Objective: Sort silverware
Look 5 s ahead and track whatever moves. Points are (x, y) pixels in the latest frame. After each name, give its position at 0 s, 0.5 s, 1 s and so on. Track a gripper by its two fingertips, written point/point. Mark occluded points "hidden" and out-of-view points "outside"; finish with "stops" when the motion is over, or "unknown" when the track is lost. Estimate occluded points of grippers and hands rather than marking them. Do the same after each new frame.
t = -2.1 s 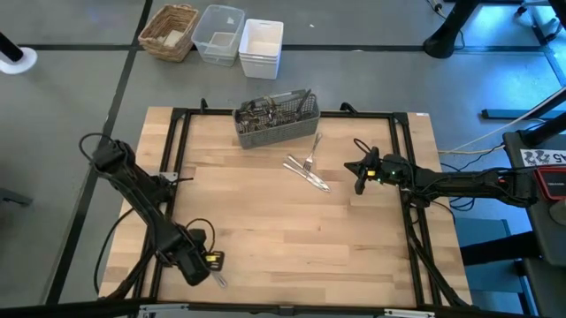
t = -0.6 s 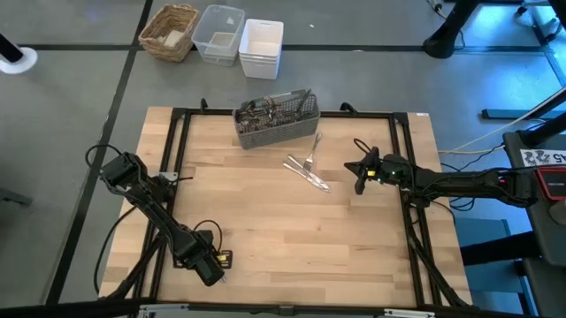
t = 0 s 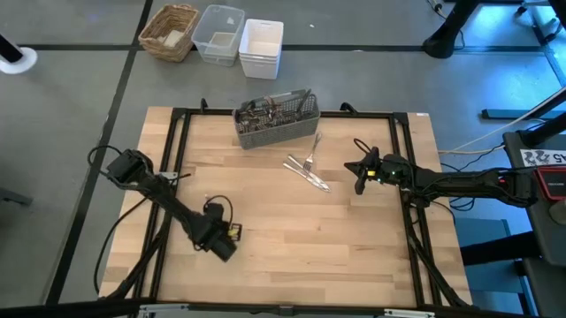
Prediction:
robot's left gripper: (219, 226)/(223, 227) (226, 214)/(230, 213) (227, 217)/(231, 216) (232, 216)/(236, 215) (232, 214)/(235, 213) (235, 213)/(239, 211) (237, 212)/(241, 210) (241, 212)/(244, 210) (242, 211)/(245, 209) (231, 203)/(235, 201) (239, 205)/(243, 203)

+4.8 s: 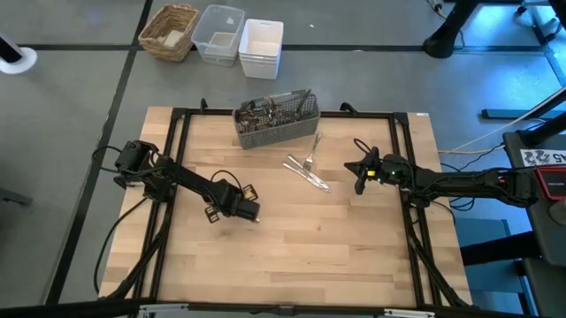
silver table knife: (238, 208) (240, 207) (239, 205) (239, 204) (239, 202) (247, 194) (249, 194) stops
robot's left gripper: (235, 204)/(239, 202) (239, 205)/(242, 202) (241, 205)/(245, 203) (242, 203)/(245, 202) (238, 202)/(238, 202) (248, 192)/(248, 192) (248, 190)/(248, 190) (247, 187)/(253, 186) (249, 189)/(256, 188) (248, 194)/(254, 193) (247, 199)/(250, 198)

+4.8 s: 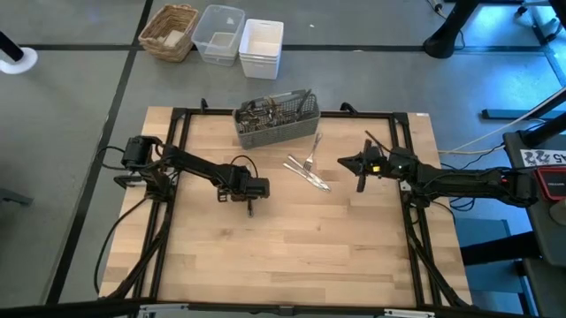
silver table knife: (249, 194) (257, 194) (264, 194) (274, 192) (289, 182) (303, 149) (292, 96) (291, 89) stops
robot's left gripper: (247, 198)/(252, 198) (250, 198)/(252, 197) (266, 197)/(267, 197) (273, 195)/(275, 194) (292, 189)/(294, 189) (302, 140)/(304, 140) (293, 99)/(295, 99) (292, 96)/(295, 98) (288, 98)/(290, 99) (285, 101)/(287, 103) (286, 102)/(289, 104)
robot's right gripper: (337, 161)/(337, 161) (338, 157)/(338, 157) (337, 163)/(337, 162) (338, 170)/(338, 170) stops

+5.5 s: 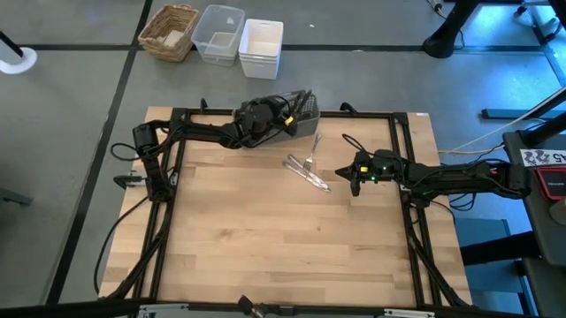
robot's left gripper: (287, 104)/(294, 108) (299, 108)/(305, 113) (307, 148)/(311, 155) (296, 177)/(301, 181) (282, 198)/(287, 203) (272, 205)/(277, 210) stops
robot's right gripper: (335, 172)/(335, 172) (335, 172)/(335, 172) (335, 167)/(335, 167) (326, 165)/(327, 158) (317, 156)/(315, 151) (315, 156)/(312, 152) (314, 153)/(311, 149) (315, 155)/(312, 151) (323, 161)/(320, 157) (327, 163)/(327, 162) (328, 165)/(328, 164)

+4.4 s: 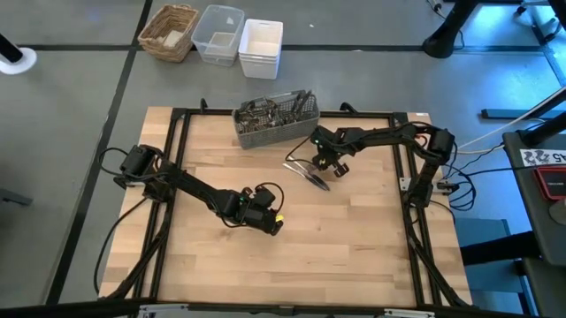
silver fork: (317, 154) (319, 153) (322, 153) (296, 148) (273, 115) (261, 107) (255, 110) (255, 114) stops
robot's left gripper: (272, 205)/(277, 210) (272, 202)/(277, 208) (255, 189)/(261, 194) (227, 179)/(233, 185) (227, 183)/(230, 185) (230, 178)/(230, 178) (230, 173)/(230, 173) (230, 173)/(230, 173) (230, 173)/(230, 173) (234, 168)/(234, 168) (242, 174)/(242, 174)
robot's right gripper: (327, 162)/(326, 162) (327, 163)/(327, 163) (322, 166)/(322, 166) (292, 153)/(292, 153) (275, 112)/(275, 112) (260, 99)/(260, 99) (259, 108)/(260, 106) (258, 107)/(261, 102) (280, 114)/(281, 109) (302, 163)/(304, 158) (310, 182)/(311, 177)

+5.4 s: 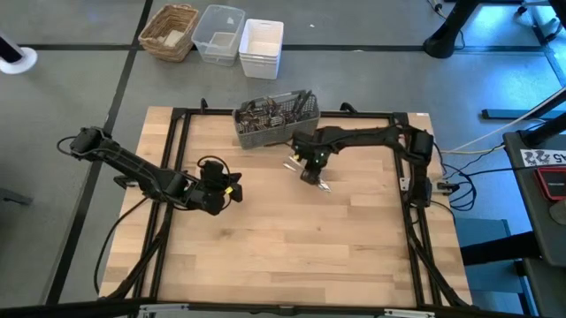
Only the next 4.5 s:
silver table knife: (309, 172) (309, 172) (310, 172) (310, 171) (308, 171) (307, 172) (306, 173) (304, 173) (302, 178) (300, 194)
silver table knife: (307, 178) (307, 178) (307, 178) (307, 178) (307, 178) (307, 178) (306, 178) (305, 179) (304, 183) (301, 198)
robot's left gripper: (242, 174)/(242, 174) (242, 174)/(242, 174) (242, 174)/(242, 174) (242, 174)/(242, 174) (242, 174)/(242, 174) (242, 174)/(242, 174) (242, 174)/(242, 174) (242, 174)/(242, 174) (257, 178)/(257, 178) (282, 189)/(282, 189)
robot's right gripper: (312, 172)/(314, 168) (306, 172)/(308, 168) (309, 175)/(311, 171) (310, 172)/(311, 171) (311, 173)/(311, 173) (309, 175)/(310, 172) (310, 174)/(311, 171) (308, 176)/(308, 175) (305, 182)/(305, 182) (302, 198)/(302, 198)

